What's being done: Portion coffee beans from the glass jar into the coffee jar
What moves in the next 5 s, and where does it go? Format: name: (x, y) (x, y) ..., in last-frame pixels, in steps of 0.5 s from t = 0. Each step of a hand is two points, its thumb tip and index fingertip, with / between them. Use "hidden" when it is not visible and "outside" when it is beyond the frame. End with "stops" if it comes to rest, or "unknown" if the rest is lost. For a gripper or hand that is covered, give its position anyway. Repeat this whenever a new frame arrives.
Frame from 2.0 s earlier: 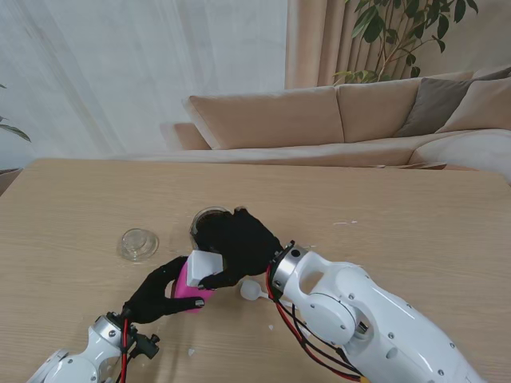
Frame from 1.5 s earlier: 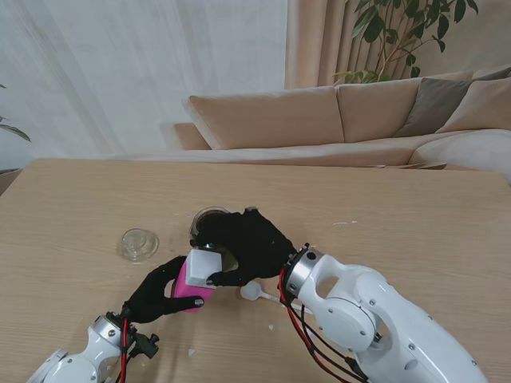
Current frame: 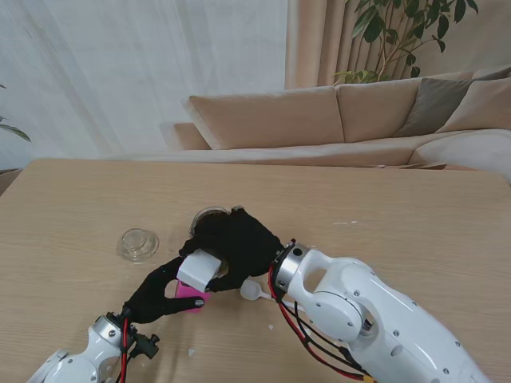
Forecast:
pink square coffee jar: (194, 287) (194, 287) (193, 288) (192, 289) (191, 289) (190, 289) (189, 288) (188, 287) (198, 288) (223, 284) (287, 272)
white square lid: (199, 271) (199, 272) (199, 273) (199, 271) (198, 272) (196, 273) (196, 272) (196, 271) (205, 271) (231, 267) (296, 253)
left hand: (203, 302)/(189, 258) (202, 302)/(189, 258) (202, 302)/(189, 258) (202, 304)/(188, 258) (202, 303)/(188, 258) (202, 302)/(188, 258) (201, 301)/(187, 256) (200, 300)/(186, 255) (198, 298)/(192, 248) (193, 293)/(197, 242) (194, 294)/(196, 244)
right hand: (207, 288)/(180, 253) (212, 282)/(175, 257) (211, 285)/(178, 256) (208, 290)/(180, 257) (206, 292)/(174, 257) (204, 293)/(170, 257) (204, 292)/(171, 260) (204, 291)/(172, 263) (211, 292)/(181, 260) (236, 289)/(206, 262) (295, 276)/(272, 245)

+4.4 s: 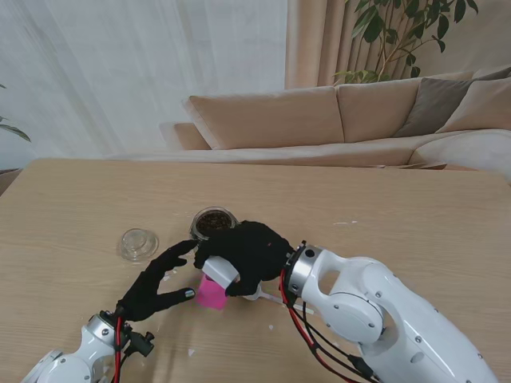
pink square coffee jar: (215, 286) (276, 272) (353, 269) (373, 279) (385, 283) stops
white square lid: (223, 269) (285, 254) (363, 248) (383, 258) (395, 264) stops
left hand: (193, 293)/(197, 242) (193, 294)/(196, 243) (196, 298)/(200, 249) (199, 299)/(203, 250) (200, 299)/(204, 250) (200, 298)/(204, 250) (197, 293)/(201, 247) (190, 282)/(192, 237) (181, 270)/(180, 227) (166, 251)/(163, 216) (152, 234)/(147, 206)
right hand: (228, 291)/(197, 264) (285, 277)/(261, 246) (359, 271)/(342, 239) (374, 279)/(363, 248) (381, 284)/(374, 252) (373, 278)/(370, 237) (343, 267)/(345, 223) (288, 266)/(290, 224) (256, 268)/(259, 228) (251, 276)/(255, 236) (247, 283)/(251, 243)

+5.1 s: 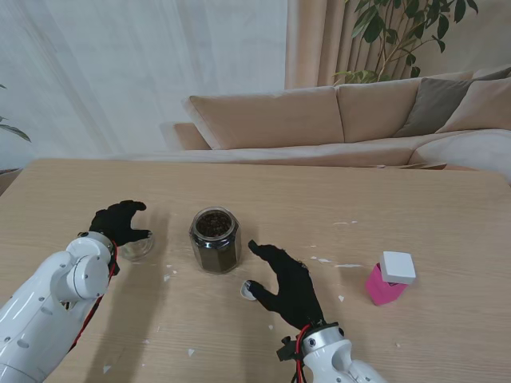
clear glass lid: (136, 243) (136, 242) (136, 242) (134, 242) (136, 243) (142, 234) (154, 212) (183, 206) (208, 213) (210, 216) (213, 218)
left hand: (151, 234)/(145, 207) (150, 245)/(145, 222) (146, 251)/(144, 227) (143, 249)/(143, 227) (145, 250)/(146, 229) (150, 241)/(151, 218) (162, 219)/(164, 195) (189, 214)/(194, 189) (213, 220)/(220, 197) (217, 223)/(223, 200) (221, 227)/(228, 204)

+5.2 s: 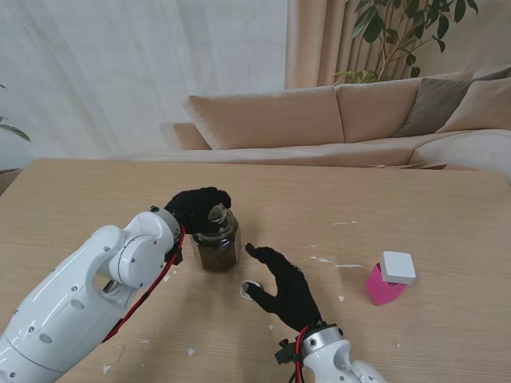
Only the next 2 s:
left hand: (222, 228)/(229, 205) (226, 227)/(234, 191) (204, 238)/(205, 195) (187, 280)/(187, 236) (186, 295)/(186, 254)
right hand: (244, 285)/(248, 245) (244, 285)/(248, 246) (242, 284)/(246, 244) (238, 290)/(242, 249) (229, 296)/(233, 256)

